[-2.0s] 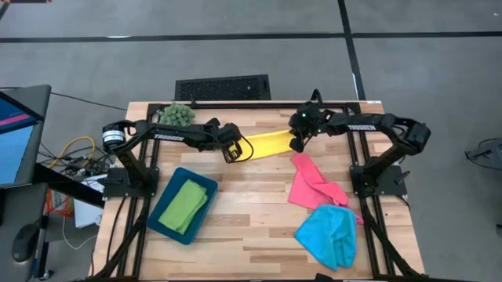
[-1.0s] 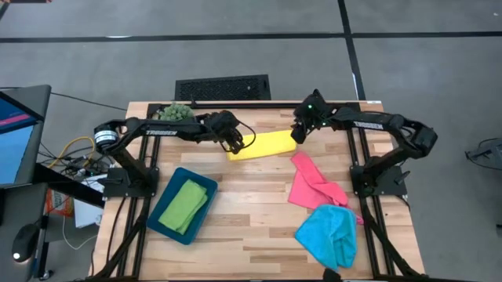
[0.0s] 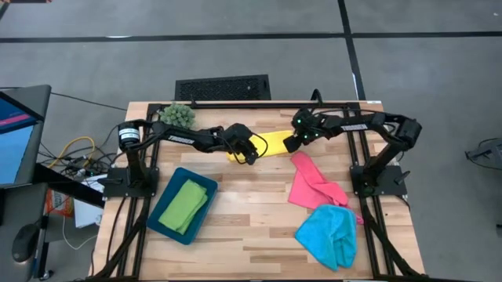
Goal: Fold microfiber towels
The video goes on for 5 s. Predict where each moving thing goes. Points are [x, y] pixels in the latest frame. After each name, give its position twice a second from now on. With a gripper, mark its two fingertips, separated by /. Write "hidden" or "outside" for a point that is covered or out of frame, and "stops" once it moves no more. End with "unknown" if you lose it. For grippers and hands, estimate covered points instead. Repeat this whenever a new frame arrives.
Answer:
robot's left gripper: [254, 145]/[257, 148] [249, 146]/[253, 149] [250, 147]/[253, 150] [252, 146]/[255, 149] [240, 147]/[241, 148] [258, 145]/[258, 145] [260, 148]/[260, 148] [265, 148]/[265, 148] [254, 144]/[254, 144] [261, 160]/[261, 160] [261, 162]/[261, 162]
robot's right gripper: [289, 145]/[296, 141] [290, 144]/[293, 142] [294, 143]/[294, 142] [285, 141]/[286, 141] [280, 143]/[280, 142] [282, 143]/[282, 143] [283, 144]/[284, 144] [279, 148]/[280, 147] stops

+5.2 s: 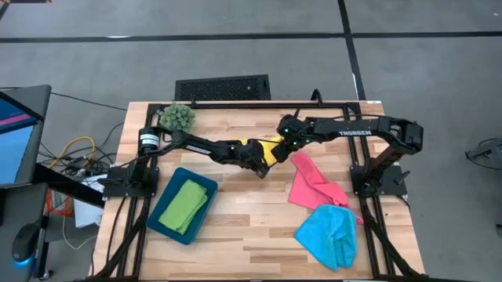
yellow microfiber towel: [255, 151] [253, 153] [253, 154] [250, 153] [247, 153] stops
robot's left gripper: [261, 163]/[261, 163] [242, 157]/[242, 157] [232, 162]/[232, 162] [239, 163]/[239, 163] [242, 163]/[242, 163] [245, 164]/[245, 164] [233, 153]/[233, 153] [236, 157]/[236, 157] [238, 157]/[238, 157] [239, 156]/[239, 156] [239, 153]/[239, 153]
robot's right gripper: [279, 150]/[280, 149] [278, 151]/[279, 150] [276, 152]/[276, 152] [269, 149]/[269, 149] [258, 151]/[258, 151] [253, 152]/[254, 152] [252, 152]/[253, 151] [250, 151]/[250, 151] [245, 153]/[247, 151] [242, 152]/[245, 147] [256, 159]/[260, 151]

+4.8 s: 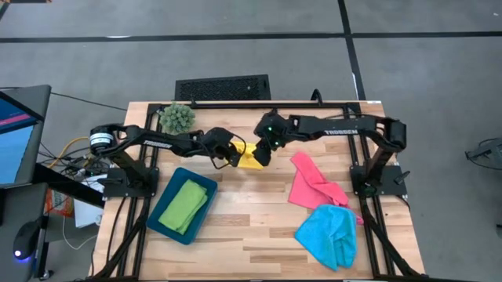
robot's left gripper: [240, 153]/[240, 153] [238, 152]/[238, 152] [236, 150]/[236, 150] [223, 147]/[223, 147] [229, 155]/[229, 155] [229, 158]/[229, 158] [234, 158]/[234, 158] [236, 155]/[236, 155] [222, 154]/[222, 154] [229, 161]/[229, 161] [227, 156]/[227, 156]
robot's right gripper: [253, 153]/[257, 146] [256, 162]/[259, 153] [254, 170]/[256, 159] [254, 171]/[255, 160] [251, 165]/[252, 163] [252, 149]/[252, 149] [247, 147]/[248, 147] [245, 149]/[246, 148] [241, 153]/[242, 152] [233, 159]/[236, 153] [248, 150]/[253, 140]

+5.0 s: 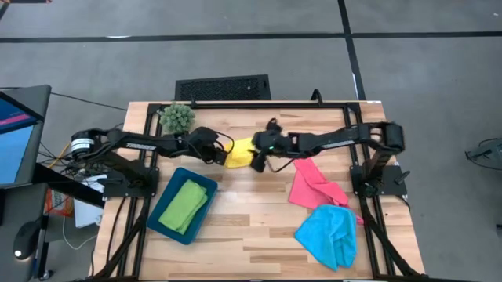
robot's left gripper: [227, 156]/[227, 156] [238, 145]/[238, 145] [237, 159]/[237, 159] [227, 164]/[227, 164] [230, 153]/[230, 153] [238, 159]/[238, 159] [234, 161]/[234, 161] [236, 160]/[236, 160] [237, 151]/[237, 151] [233, 151]/[233, 151] [224, 143]/[227, 144]
robot's right gripper: [248, 150]/[253, 140] [251, 152]/[255, 146] [251, 157]/[254, 153] [251, 157]/[255, 153] [251, 155]/[257, 152] [251, 154]/[257, 151] [248, 153]/[253, 150] [248, 155]/[248, 155] [247, 155]/[247, 155] [250, 155]/[250, 154] [262, 148]/[263, 147]

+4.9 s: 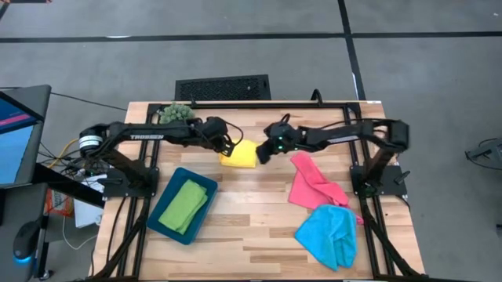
yellow microfiber towel: [239, 154] [242, 153] [245, 152] [252, 146] [254, 140] [223, 143] [203, 176] [194, 180] [183, 196] [176, 211] [178, 210]
robot's left gripper: [223, 141]/[225, 142] [218, 149]/[230, 153] [229, 154]/[239, 156] [243, 148]/[243, 148] [250, 141]/[250, 141] [221, 138]/[221, 138] [194, 175]/[194, 175] [188, 181]/[188, 181] [174, 194]/[174, 194] [169, 209]/[169, 209] [178, 210]/[177, 211]
robot's right gripper: [257, 148]/[257, 148] [285, 139]/[286, 138] [295, 136]/[296, 135] [297, 136]/[298, 135] [304, 137]/[305, 136] stops

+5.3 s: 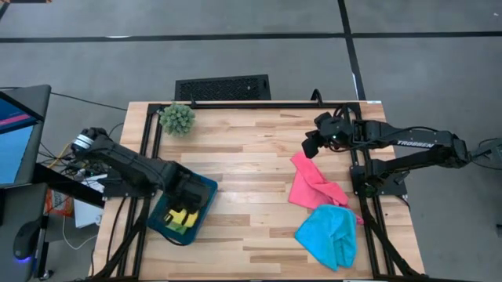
robot's left gripper: [182, 208]/[182, 209] [185, 204]/[184, 205] [189, 197]/[184, 204] [188, 182]/[182, 196] [206, 173]/[207, 187] [270, 151]/[271, 163] [295, 166]/[295, 176] [286, 171]/[284, 178] [290, 158]/[288, 170] [291, 155]/[292, 167] [281, 165]/[281, 179]
robot's right gripper: [306, 134]/[307, 133] [307, 136]/[308, 135] [307, 136]/[308, 135] [307, 136]/[309, 135] [313, 140]/[315, 140] [329, 162]/[331, 161] [335, 182]/[337, 180] [320, 188]/[321, 187] [315, 169]/[316, 167] [315, 161]/[317, 158] [322, 163]/[328, 156]

